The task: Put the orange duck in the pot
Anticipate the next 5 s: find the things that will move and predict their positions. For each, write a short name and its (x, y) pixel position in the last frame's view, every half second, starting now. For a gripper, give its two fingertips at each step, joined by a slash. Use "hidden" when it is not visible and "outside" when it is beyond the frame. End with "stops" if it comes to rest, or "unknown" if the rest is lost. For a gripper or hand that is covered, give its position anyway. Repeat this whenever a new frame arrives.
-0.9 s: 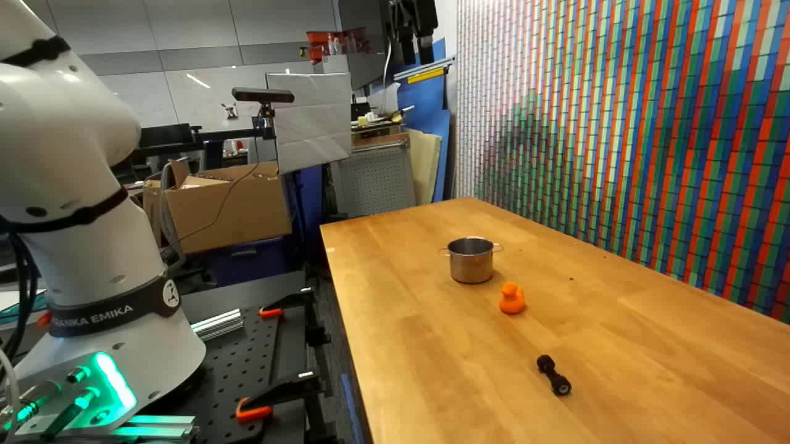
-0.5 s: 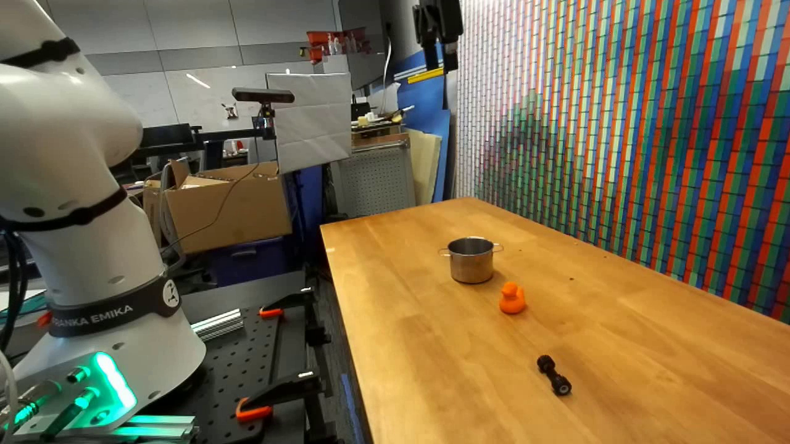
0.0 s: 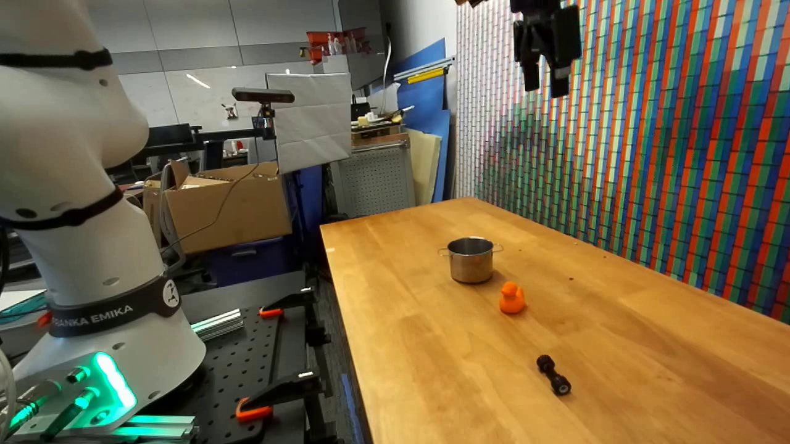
orange rubber duck: (512, 298) (512, 298) (512, 298) (512, 298) (512, 298) (512, 298) (512, 298) (510, 298) (507, 296) (507, 273) (498, 247)
gripper: (562, 96)/(535, 91) (560, 152)/(531, 142) (530, 197)/(503, 183) (522, 210)/(497, 194) (516, 252)/(490, 232) (512, 289)/(489, 265) (503, 305)/(483, 280) (522, 307)/(503, 283) (511, 312)/(504, 299) (516, 306)/(510, 293) (496, 260)/(493, 249)

